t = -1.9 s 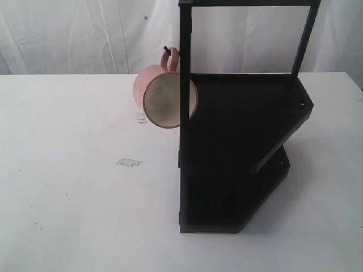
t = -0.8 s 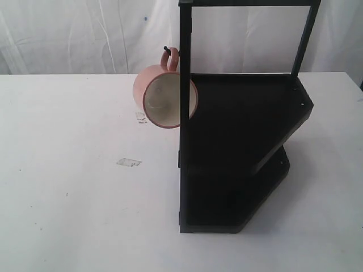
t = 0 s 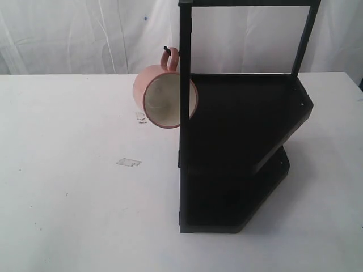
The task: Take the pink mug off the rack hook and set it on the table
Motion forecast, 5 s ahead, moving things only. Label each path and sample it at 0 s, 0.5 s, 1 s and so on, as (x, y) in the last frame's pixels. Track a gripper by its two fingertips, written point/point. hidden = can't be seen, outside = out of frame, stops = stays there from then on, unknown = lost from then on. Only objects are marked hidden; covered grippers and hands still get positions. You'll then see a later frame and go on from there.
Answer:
pink mug: (165, 95) (165, 95) (165, 95) (165, 95) (165, 95) (165, 94) (165, 94) (163, 92) (166, 88) (171, 89) (170, 90)
black metal rack: (241, 125) (241, 125) (241, 125) (241, 125) (241, 125) (241, 125) (241, 125) (241, 125) (244, 125) (248, 126) (250, 127)
robot's left gripper: outside (14, 189)/(17, 190) (53, 129)/(58, 133) (90, 107)/(110, 127) (117, 103)/(138, 124) (134, 65)/(162, 95) (128, 71)/(158, 98) (132, 77)/(158, 98) (136, 81)/(154, 94) (143, 86)/(148, 89) (141, 85)/(146, 88)

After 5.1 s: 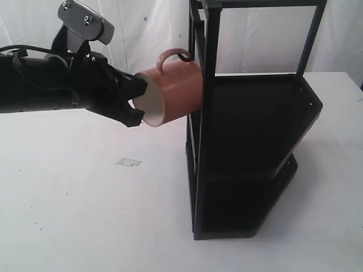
pink mug: (170, 90) (138, 60) (115, 56) (92, 52) (122, 80) (150, 97) (117, 125) (66, 142) (93, 134) (99, 160) (103, 171)
robot's left gripper: (140, 83)/(145, 87) (103, 50)/(110, 54) (38, 22)/(46, 26) (52, 39)/(60, 43) (86, 66)/(92, 70) (114, 82)/(119, 87) (93, 116)/(99, 120) (17, 139)/(23, 144) (70, 115)/(75, 119) (81, 142)/(85, 146) (83, 151)/(86, 155)

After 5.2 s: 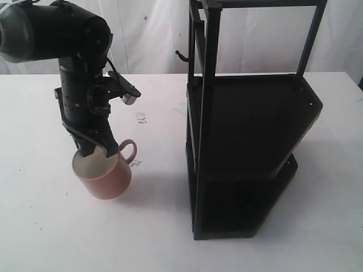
pink mug: (104, 171) (107, 173) (110, 175) (111, 178) stops
robot's left gripper: (84, 150)/(88, 154) (91, 153)/(95, 157) (93, 153)/(97, 157) (94, 157)/(97, 161) (94, 158)/(97, 162) (92, 155)/(100, 164) (73, 92)/(81, 99) outside outside outside outside

